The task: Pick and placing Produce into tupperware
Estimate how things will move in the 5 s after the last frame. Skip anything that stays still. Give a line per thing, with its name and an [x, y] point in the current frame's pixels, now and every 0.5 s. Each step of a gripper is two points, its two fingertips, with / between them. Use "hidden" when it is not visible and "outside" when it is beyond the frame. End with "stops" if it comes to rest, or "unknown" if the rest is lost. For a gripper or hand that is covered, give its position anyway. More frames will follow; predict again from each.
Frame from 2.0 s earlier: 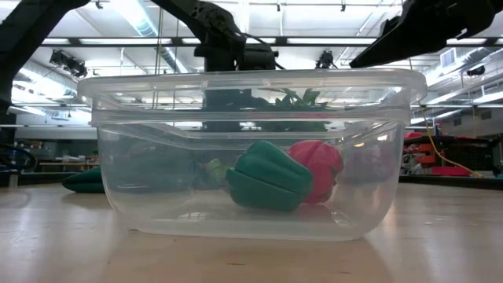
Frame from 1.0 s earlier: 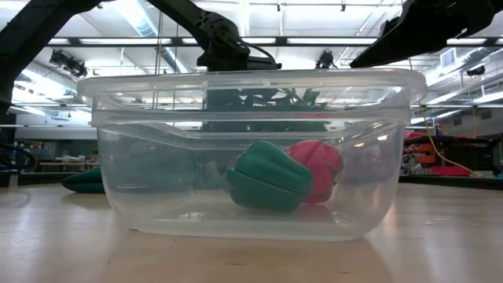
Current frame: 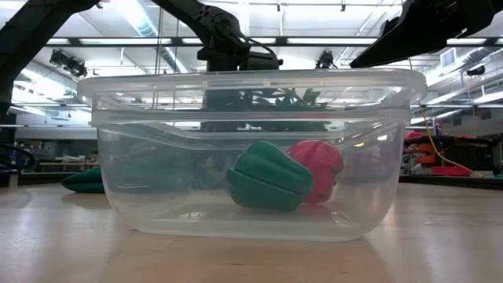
light green toy cabbage: [219, 168] [224, 151] [227, 126] [225, 93] [240, 58] [241, 73] [225, 126] [227, 158] [239, 172] [246, 173] [246, 173]
robot's left gripper: [218, 167]/[221, 170] [221, 148]/[222, 150] [227, 126]/[227, 125] [233, 96]/[232, 89] [242, 72]/[240, 52] [250, 67]/[249, 45] [228, 137]/[224, 131] [224, 159]/[220, 157] [221, 159]/[216, 154] [228, 101]/[223, 94] [204, 95]/[201, 94]
robot's right gripper: [358, 62]/[352, 65] [358, 62]/[352, 65] [361, 61]/[353, 65] [380, 47]/[367, 56] [396, 23]/[377, 39] outside/[391, 19] outside/[390, 20] outside/[390, 19] outside/[390, 19] outside/[388, 20] [384, 16]/[363, 37]

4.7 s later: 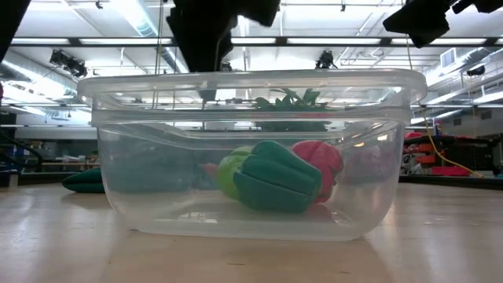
robot's left gripper: [212, 101]/[207, 100] [197, 81]/[194, 82] [189, 77]/[190, 74] [199, 95]/[198, 91] [202, 108]/[201, 106] [201, 104]/[199, 101] [197, 108]/[196, 105] [183, 127]/[180, 124] [179, 118]/[176, 114] stops
robot's right gripper: outside/[387, 20] [371, 29]/[354, 46] [364, 36]/[348, 51] [331, 53]/[323, 66] [292, 82]/[288, 92] [260, 95]/[249, 105] [264, 119]/[250, 126] [262, 128]/[247, 133] [254, 148]/[237, 151] [260, 181]/[239, 180] [256, 184]/[239, 182]

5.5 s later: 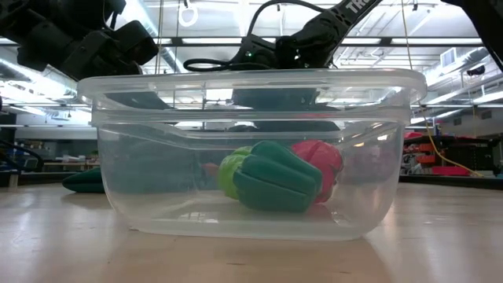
purple toy eggplant: hidden hidden [252, 135] [236, 82] [218, 55] [200, 62] [190, 66] [196, 112] [187, 140] [177, 169] [171, 186]
robot's left gripper: [178, 119]/[175, 116] [178, 119]/[175, 116] [177, 120]/[175, 117] [176, 121]/[174, 118] [177, 120]/[175, 117] [151, 94]/[144, 89] [132, 20]/[124, 15] [136, 49]/[129, 45] [133, 57]/[127, 54] [163, 72]/[160, 70] [185, 86]/[184, 85]
robot's right gripper: [254, 184]/[242, 183] [243, 174]/[234, 173] [243, 147]/[235, 147] [262, 57]/[248, 62] [236, 57]/[216, 61] [219, 79]/[197, 75] [213, 76]/[191, 72] [220, 121]/[197, 114] [232, 133]/[195, 120] [251, 94]/[223, 85] [259, 91]/[243, 85]

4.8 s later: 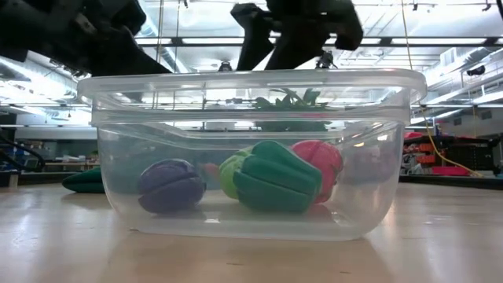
smooth red toy apple: hidden hidden hidden hidden hidden hidden hidden [243, 130] [240, 112] [248, 70] [271, 29]
robot's left gripper: [180, 82]/[179, 81] [186, 95]/[186, 93] [184, 107]/[185, 104] [183, 109]/[185, 104] [183, 110]/[185, 104] [180, 115]/[182, 110] [180, 116]/[182, 110] [180, 116]/[181, 111] [178, 103]/[174, 96] [173, 100]/[168, 93] [174, 94]/[167, 85]
robot's right gripper: [261, 82]/[242, 75] [260, 121]/[245, 114] [265, 139]/[241, 130] [272, 159]/[244, 144] [273, 169]/[244, 153] [277, 186]/[247, 170] [271, 182]/[251, 170] [250, 157]/[231, 144] [243, 120]/[221, 104] [253, 76]/[225, 59] [276, 22]/[240, 17]

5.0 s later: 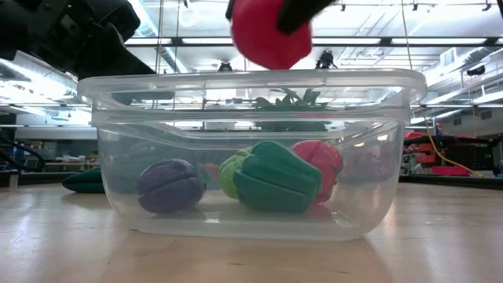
smooth red toy apple: [271, 29] [244, 18] [225, 37] [209, 53] [206, 74] [218, 104] [226, 121] [227, 150] [226, 164] stops
robot's left gripper: [174, 94]/[167, 85] [174, 92]/[168, 82] [140, 57]/[121, 41] [106, 29]/[76, 8] [107, 27]/[79, 4] [107, 28]/[78, 5] [107, 28]/[78, 4] [108, 29]/[77, 4] [108, 29]/[78, 5] [146, 52]/[135, 36] [206, 81]/[208, 74]
robot's right gripper: [276, 22]/[240, 17] outside [221, 30]/[196, 52] [202, 28]/[184, 46] [199, 62]/[187, 76] [207, 80]/[194, 90] [214, 87]/[198, 95] [220, 85]/[199, 96] [234, 77]/[212, 84] [297, 32]/[283, 38] [336, 103]/[334, 105]

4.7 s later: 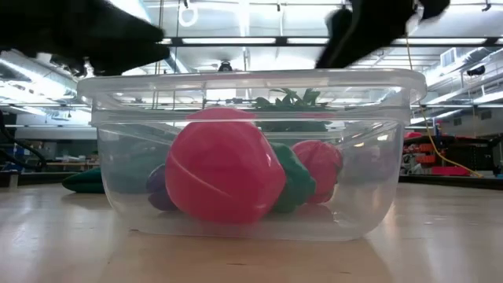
robot's left gripper: [169, 52]/[163, 37] [214, 92]/[218, 87] [228, 100]/[234, 97] [232, 98]/[238, 95] [232, 100]/[237, 97] [231, 100]/[237, 98] [231, 101]/[237, 98] [231, 101]/[237, 99] [231, 103]/[236, 101] stops
robot's right gripper: [327, 71]/[315, 71] [345, 123]/[345, 122] [341, 135]/[354, 133] [326, 163]/[343, 162] [310, 165]/[328, 167] [297, 176]/[322, 180] [286, 176]/[312, 175] [287, 184]/[313, 183] [286, 184]/[313, 182] [283, 185]/[309, 182] [281, 184]/[306, 182]

